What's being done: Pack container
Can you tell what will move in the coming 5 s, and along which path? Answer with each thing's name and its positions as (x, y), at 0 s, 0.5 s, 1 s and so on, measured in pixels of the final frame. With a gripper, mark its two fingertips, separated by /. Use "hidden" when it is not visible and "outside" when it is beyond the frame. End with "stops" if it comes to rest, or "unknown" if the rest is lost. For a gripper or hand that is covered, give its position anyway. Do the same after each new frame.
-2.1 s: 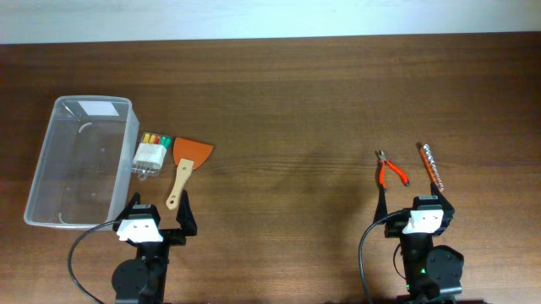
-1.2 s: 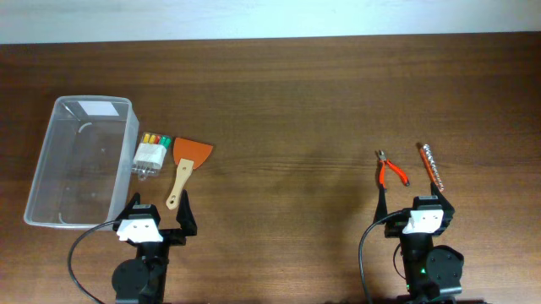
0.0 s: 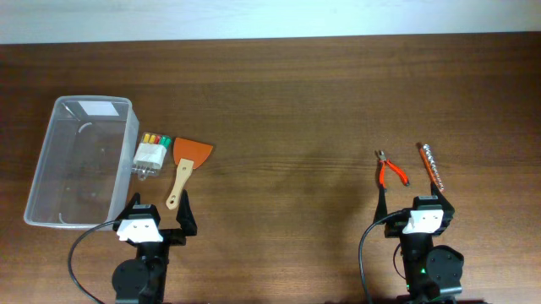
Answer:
robot's left gripper: (138, 194)/(183, 192) (138, 192)/(183, 190) (129, 194)/(175, 187) (124, 182)/(172, 173) (85, 219)/(118, 179) (63, 242)/(65, 194) (76, 247)/(82, 207) (80, 253)/(89, 216) (65, 238)/(80, 201) (69, 230)/(79, 206) (73, 224)/(79, 210)
robot's right gripper: (383, 186)/(429, 184) (381, 185)/(425, 184) (374, 183)/(414, 180) (370, 164)/(412, 169) (367, 169)/(411, 171) (368, 174)/(412, 174) stops

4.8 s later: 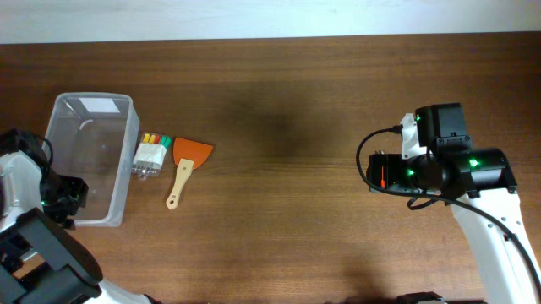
clear plastic container: (83, 159) (85, 154) (90, 150) (93, 145) (118, 112) (185, 119) (269, 165) (274, 180) (269, 192) stops
robot's left gripper: (71, 227)/(79, 207) (74, 222)/(78, 212) (77, 215)/(78, 212) (77, 212)/(78, 210) (69, 159)/(71, 157) (158, 133)/(160, 132) (203, 161)/(205, 161) (205, 175)/(207, 175) (197, 183)/(211, 185) (192, 136)/(208, 138) (141, 118)/(178, 114)
robot's right gripper: (369, 174)/(412, 174) (369, 176)/(413, 176) (369, 176)/(413, 176) (369, 176)/(413, 175) (383, 155)/(431, 154) (401, 148)/(453, 152) (409, 153)/(462, 161) (409, 156)/(463, 164) (410, 159)/(463, 167) (402, 168)/(404, 168) (337, 174)/(337, 174)

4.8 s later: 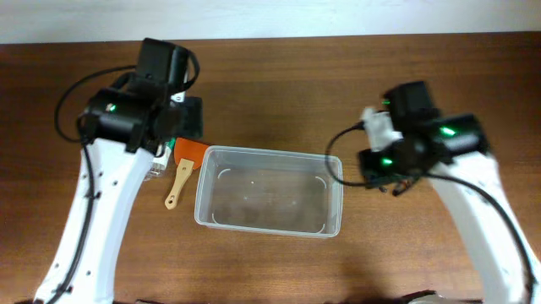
robot's left gripper: (161, 114)/(194, 115) (115, 122)/(155, 111) (107, 124)/(148, 111) (108, 124)/(149, 111) (108, 125)/(149, 112) (105, 126)/(153, 111) stops
robot's right gripper: (363, 173)/(364, 173) (324, 176)/(324, 176) (316, 169)/(316, 168) (316, 158)/(318, 157) (317, 148)/(319, 147) (316, 152)/(331, 146) (408, 135)/(458, 139) (383, 167)/(424, 167) (372, 175)/(405, 175) (367, 171)/(399, 173) (365, 172)/(397, 174)

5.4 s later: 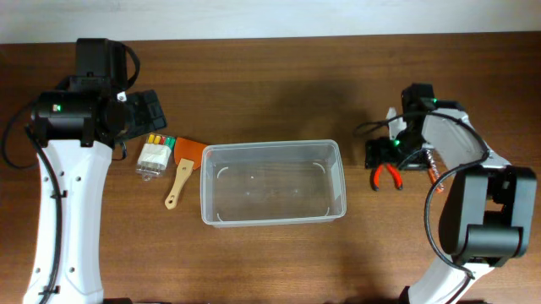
orange-handled pliers: (385, 170) (385, 170) (385, 170) (386, 170) (387, 170) (386, 169) (385, 169) (382, 168) (382, 132) (285, 182) hidden
robot's right gripper: (367, 166)/(403, 168) (350, 161)/(387, 158) (354, 168)/(390, 166) (353, 176)/(389, 174) (352, 176)/(388, 176) (362, 176)/(382, 176) (368, 176)/(374, 176) (371, 176)/(372, 176) (370, 132)/(371, 131) (288, 177)/(289, 176) (287, 196)/(287, 195)

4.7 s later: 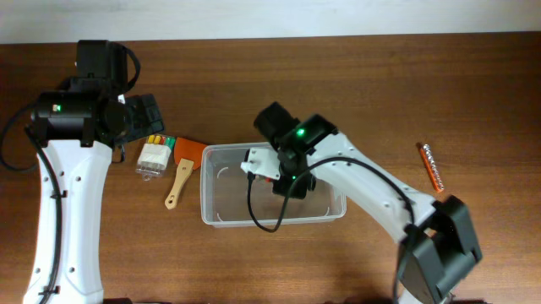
orange socket rail: (431, 167) (431, 167) (431, 167) (431, 167) (431, 167) (431, 168) (432, 168) (432, 168) (417, 157) (381, 131) (352, 136)
robot's right gripper: (285, 185)/(285, 184) (288, 205)/(289, 196) (279, 187)/(291, 156) (428, 108)/(479, 100) (432, 158)/(472, 160) (416, 168)/(451, 168) (422, 168)/(439, 168) (428, 168)/(432, 168) (428, 168)/(431, 168) (408, 121)/(411, 120) (295, 160)/(296, 156)

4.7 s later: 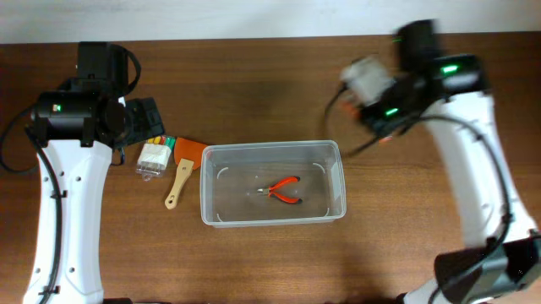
orange socket rail: (366, 120) (343, 146) (320, 172) (302, 193) stops
robot's left gripper: (101, 137)/(151, 122) (101, 137)/(151, 122) (101, 139)/(151, 124) (102, 131)/(154, 133) (131, 154)/(171, 163) (131, 160)/(168, 164) (129, 152)/(166, 156) (134, 161)/(169, 165) (138, 160)/(164, 163) stops
robot's right gripper: (359, 120)/(362, 117) (289, 178)/(289, 175) (296, 207)/(298, 178) (310, 112)/(341, 75) (368, 89)/(414, 66) stops

